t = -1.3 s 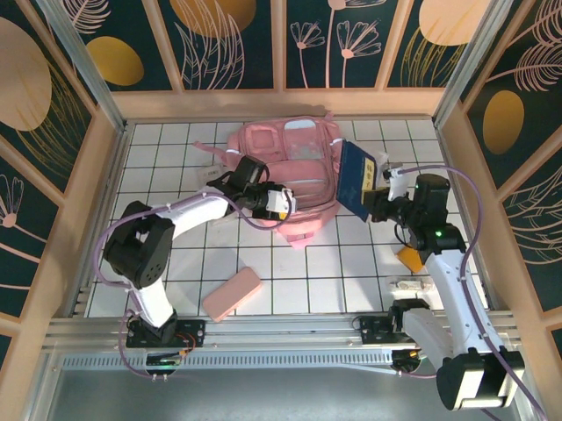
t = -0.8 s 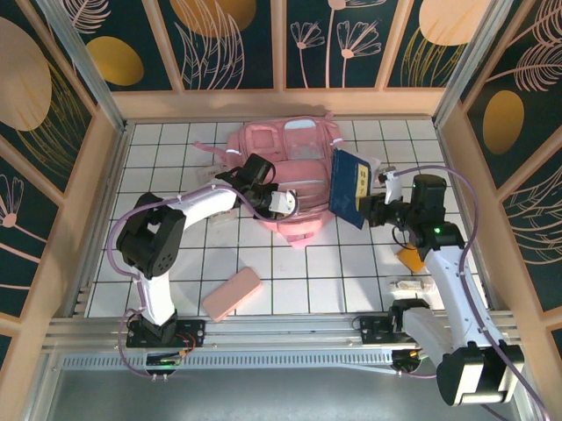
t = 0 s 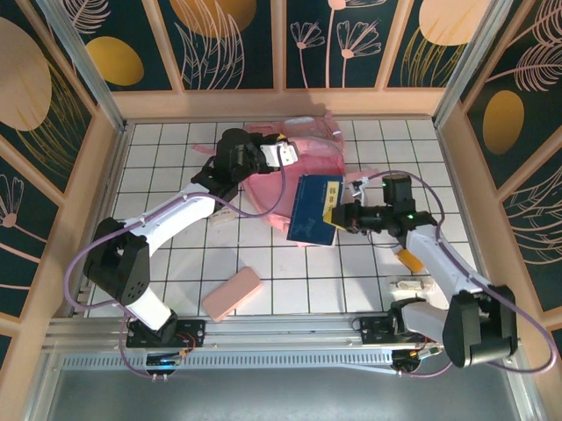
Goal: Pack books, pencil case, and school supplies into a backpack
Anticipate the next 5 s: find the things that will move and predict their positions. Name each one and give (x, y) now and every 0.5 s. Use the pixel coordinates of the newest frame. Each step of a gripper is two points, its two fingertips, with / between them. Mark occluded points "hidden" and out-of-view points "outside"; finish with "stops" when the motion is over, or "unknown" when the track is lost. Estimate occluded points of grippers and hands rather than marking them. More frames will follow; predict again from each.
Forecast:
dark blue book: (315, 210) (307, 197) (298, 184) (292, 174) (291, 173) (289, 171) (288, 168) (286, 160) (284, 167) stops
robot's right gripper: (324, 219)/(325, 219) (301, 190)/(301, 191) (294, 173)/(295, 176) (302, 190)/(310, 201) (294, 195)/(298, 204) (299, 186)/(302, 193) (302, 190)/(302, 190) (303, 169)/(303, 169) (304, 175)/(308, 177) (288, 189)/(295, 198) (297, 186)/(301, 194)

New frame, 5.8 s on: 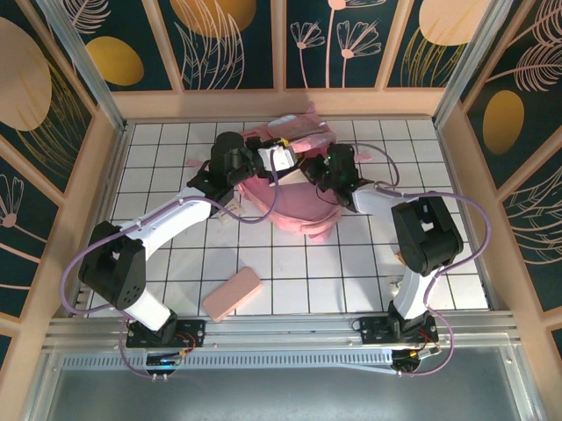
robot's left gripper: (288, 144)/(289, 144) (288, 143)/(288, 143) (289, 144)/(289, 144) (289, 145)/(289, 145) (290, 149)/(290, 149) (263, 149)/(283, 175) (221, 193)/(234, 189) (222, 199)/(231, 196) (222, 204)/(231, 203) stops
robot's right gripper: (300, 165)/(300, 165) (295, 162)/(295, 162) (301, 169)/(301, 169) (299, 162)/(303, 164) (327, 151)/(334, 156) (327, 168)/(339, 164) (245, 171)/(255, 164) (233, 180)/(243, 177) (236, 179)/(247, 176) (242, 179)/(248, 176) (245, 179)/(256, 175)

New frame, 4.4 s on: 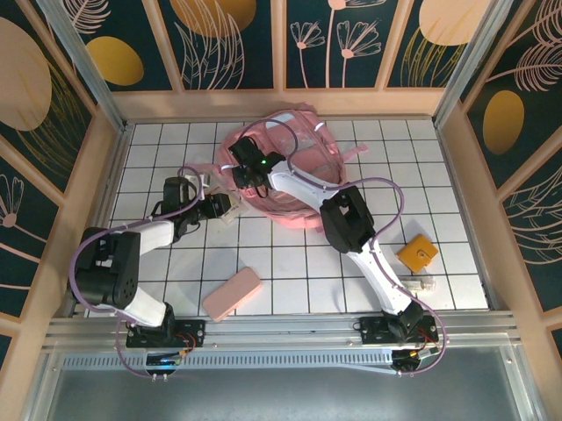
pink backpack: (284, 168) (286, 165) (289, 163) (289, 163) (290, 163) (302, 167) (309, 171) (314, 173) stops
robot's left gripper: (222, 201)/(231, 199) (222, 202)/(231, 200) (228, 202)/(236, 201) (232, 201)/(240, 201) (237, 198)/(247, 199) (248, 174)/(255, 197) (272, 191)/(268, 212) (275, 166)/(273, 185) (280, 178)/(279, 184) (280, 180)/(280, 180) (280, 171)/(280, 172)
robot's right gripper: (240, 179)/(248, 176) (244, 179)/(254, 175) (251, 176)/(255, 174) (253, 178)/(263, 174) (258, 177)/(258, 177) (280, 174)/(280, 174) (289, 179)/(289, 179) (291, 185)/(291, 185) (289, 182)/(289, 182) (297, 196)/(306, 194) (297, 219)/(308, 217)

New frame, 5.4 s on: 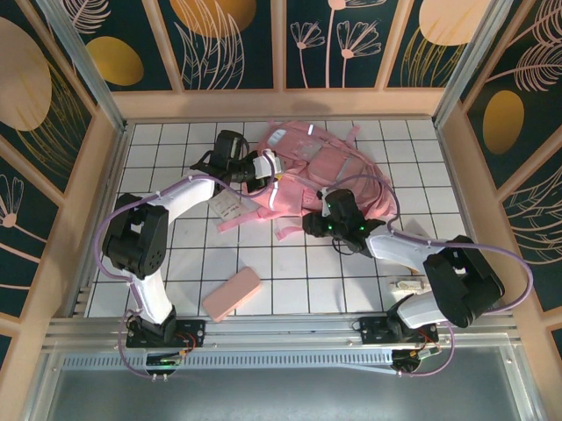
pink backpack: (317, 173) (318, 174) (317, 174) (317, 175) (317, 175) (317, 175) (317, 175) (316, 174) (307, 172) (299, 171) (296, 175)
white calculator: (217, 196) (217, 197) (217, 197) (217, 197) (217, 197) (217, 197) (217, 197) (217, 197) (216, 196) (214, 192) (208, 188)
robot's left gripper: (281, 172)/(281, 173) (283, 179)/(283, 179) (281, 179)/(282, 179) (281, 180)/(281, 180) (279, 182)/(280, 182) (280, 182)/(280, 182) (279, 181)/(280, 182) (277, 186)/(277, 186) (264, 178)/(264, 178) (284, 191)/(281, 220) (297, 210)/(293, 229)
robot's right gripper: (304, 221)/(313, 219) (298, 232)/(307, 227) (308, 234)/(317, 227) (303, 224)/(313, 217) (305, 224)/(307, 222) (301, 224)/(307, 220) (303, 219)/(303, 219) (322, 221)/(322, 221) (326, 220)/(326, 220) (314, 226)/(314, 226) (306, 232)/(306, 232)

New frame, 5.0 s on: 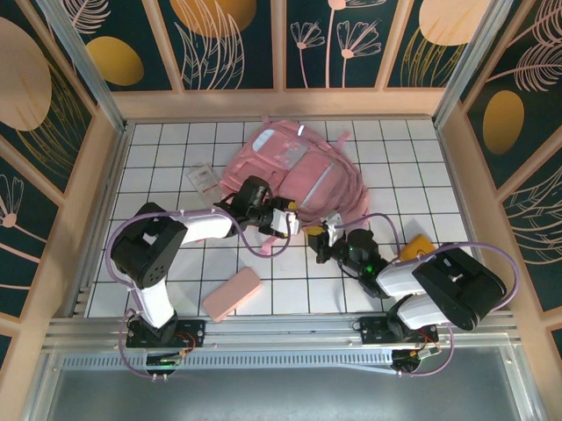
robot's left gripper: (297, 210)/(293, 229) (297, 217)/(297, 218) (299, 217)/(299, 217) (299, 215)/(299, 215) (299, 213)/(299, 213) (299, 213)/(299, 213) (299, 213)/(299, 214) (299, 212)/(299, 213) (299, 216)/(299, 217) (288, 215)/(288, 216) (293, 208)/(293, 209)
robot's right gripper: (306, 232)/(306, 232) (304, 236)/(310, 230) (302, 238)/(310, 230) (298, 230)/(304, 224) (298, 225)/(305, 219) (303, 217)/(303, 217) (299, 219)/(305, 216) (304, 216)/(304, 216) (319, 223)/(319, 223) (328, 227)/(334, 225) (313, 213)/(317, 212)

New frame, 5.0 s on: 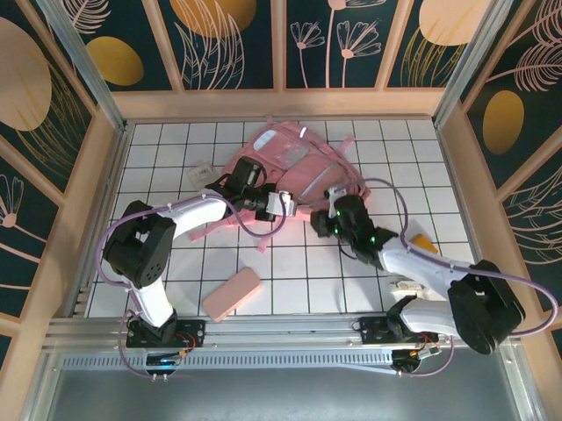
pink backpack: (295, 175) (296, 177) (296, 178) (292, 179) (288, 179) (282, 182) (282, 182) (280, 187) (283, 186) (279, 189) (275, 191)
white calculator: (207, 186) (207, 186) (207, 186) (207, 186) (207, 186) (205, 182) (205, 182) (205, 178) stops
robot's left gripper: (294, 209)/(293, 209) (294, 214)/(294, 215) (294, 216)/(294, 216) (293, 217)/(293, 218) (291, 214)/(288, 224) (317, 215)/(311, 233) (315, 228)/(315, 228) (303, 235)/(303, 235) (304, 227)/(299, 244) (331, 219)/(329, 238) (324, 218)/(325, 227)
robot's right gripper: (313, 214)/(317, 213) (306, 219)/(321, 219) (313, 222)/(313, 222) (331, 222)/(331, 222) (343, 225)/(343, 225) (321, 228)/(321, 228) (328, 229)/(328, 229) (350, 217)/(350, 217) (348, 211)/(348, 211) (332, 217)/(332, 217) (331, 218)/(331, 218)

